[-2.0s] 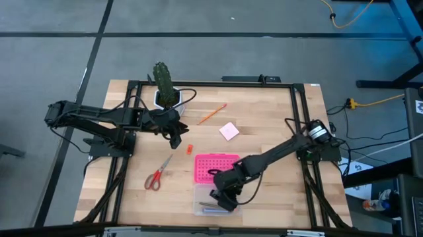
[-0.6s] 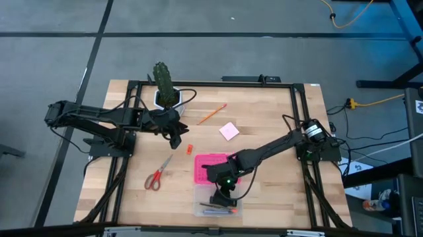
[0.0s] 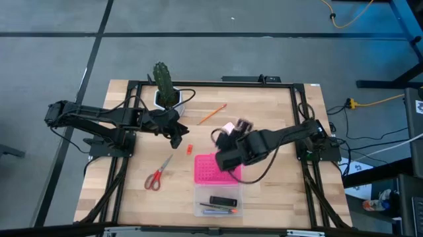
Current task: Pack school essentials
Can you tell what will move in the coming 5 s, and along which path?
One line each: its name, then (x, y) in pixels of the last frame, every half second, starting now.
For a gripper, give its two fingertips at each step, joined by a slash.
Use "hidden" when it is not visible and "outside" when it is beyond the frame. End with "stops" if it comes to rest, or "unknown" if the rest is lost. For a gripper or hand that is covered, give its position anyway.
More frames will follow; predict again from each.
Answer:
red-handled scissors: (157, 174) (157, 174) (157, 174) (157, 174) (157, 174) (157, 174) (157, 174) (157, 174) (172, 171) (199, 172) (215, 181)
robot's left gripper: (188, 128)/(189, 131) (187, 128)/(189, 131) (172, 157)/(174, 158) (149, 176)/(151, 178) (148, 179)/(153, 182) (149, 184)/(156, 189) (150, 182)/(157, 187) (151, 180)/(154, 182) (165, 177)/(165, 177) (186, 170)/(186, 170) (205, 183)/(205, 184)
robot's right gripper: (226, 145)/(229, 137) (246, 108)/(252, 101) (253, 110)/(259, 106) (243, 115)/(247, 112) (240, 128)/(245, 125) (241, 130)/(244, 126) (241, 130)/(244, 126) (239, 129)/(243, 126) (239, 129)/(243, 126) (249, 118)/(251, 115) (261, 112)/(262, 108)

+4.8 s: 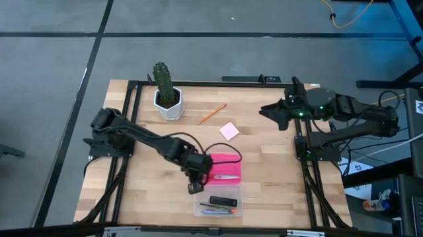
red-handled scissors: (215, 176) (216, 187) (216, 192) (216, 194) (216, 193) (216, 195) stops
robot's left gripper: (201, 178)/(201, 179) (204, 189)/(204, 189) (205, 193)/(205, 193) (203, 195)/(204, 195) (205, 193)/(205, 195) (207, 196)/(207, 199) (206, 195)/(207, 200) (206, 195)/(207, 199) (207, 185)/(208, 189) (197, 157)/(199, 162) (190, 121)/(191, 126)
robot's right gripper: (259, 113)/(261, 109) (261, 116)/(262, 112) (261, 117)/(262, 113) (261, 118)/(262, 113) (261, 118)/(262, 113) (261, 118)/(262, 113) (261, 118)/(262, 113) (261, 119)/(262, 113) (261, 119)/(262, 114) (258, 108)/(261, 102) (240, 96)/(245, 91)

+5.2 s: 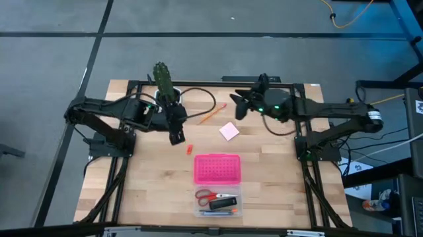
orange pencil: (212, 114) (212, 114) (212, 114) (212, 114) (212, 114) (212, 114) (213, 108) (215, 106) (215, 108) (219, 103) (221, 141)
robot's left gripper: (184, 114)/(185, 119) (171, 108)/(173, 113) (167, 108)/(168, 113) (162, 107)/(164, 112) (157, 109)/(159, 113) stops
robot's right gripper: (230, 94)/(236, 90) (213, 100)/(217, 98) (199, 103)/(202, 99) (213, 115)/(214, 109) (217, 114)/(216, 108) (224, 112)/(224, 106) (224, 110)/(224, 104) (225, 111)/(224, 105) (225, 109)/(225, 108) (232, 111)/(233, 111) (237, 139)/(238, 139)

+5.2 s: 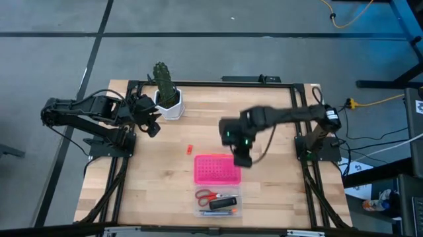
orange pencil: (221, 155) (217, 180) (217, 184) (218, 188) (218, 191) (218, 193) (218, 194) (218, 194) (217, 194) (214, 193) (211, 191)
robot's right gripper: (237, 158)/(237, 158) (238, 190)/(238, 190) (237, 194)/(237, 193) (238, 195)/(238, 194) (238, 196)/(238, 194) (236, 195)/(237, 191) (236, 197)/(236, 192) (248, 194)/(251, 189) (246, 196)/(249, 192) (240, 195)/(244, 192) (233, 191)/(237, 188)

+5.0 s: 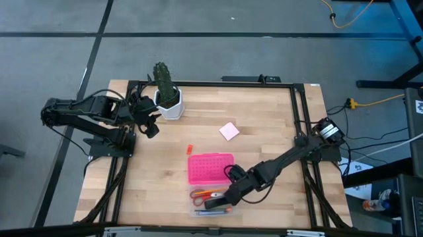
robot's left gripper: (158, 110)/(161, 114) (158, 110)/(161, 114) (159, 110)/(161, 114) (159, 110)/(161, 114) (159, 110)/(161, 114) (160, 114)/(162, 118) (173, 129)/(175, 132) (177, 135)/(182, 139) (184, 143)/(191, 148) (185, 147)/(192, 151) (186, 148)/(193, 151)
robot's right gripper: (233, 191)/(237, 188) (227, 177)/(230, 173) (230, 177)/(233, 173) (234, 184)/(236, 180) (227, 178)/(230, 174) (228, 149)/(232, 146) (249, 129)/(253, 126) (273, 116)/(277, 113) (283, 113)/(287, 109) stops

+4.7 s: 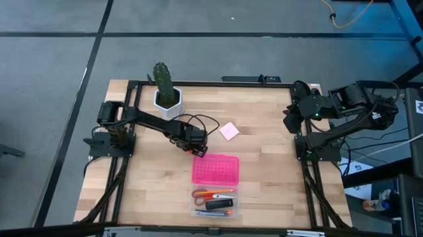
small orange eraser: (190, 149) hidden hidden hidden hidden hidden hidden hidden hidden (208, 132) (208, 132)
robot's left gripper: (189, 148)/(196, 151) (184, 147)/(191, 150) (184, 147)/(187, 149) (180, 143)/(181, 143) (182, 148)/(183, 148) (181, 145)/(185, 146) (183, 141)/(187, 142) (174, 142)/(178, 143) (201, 134)/(205, 135) (196, 134)/(199, 137) (168, 120)/(169, 125)
robot's right gripper: (284, 113)/(287, 109) (284, 113)/(287, 109) (284, 113)/(287, 109) (284, 113)/(287, 109) (284, 113)/(287, 109) (284, 113)/(287, 109) (284, 113)/(287, 109) (284, 114)/(287, 110) (284, 114)/(287, 110) (275, 114)/(278, 110) (229, 118)/(232, 114)

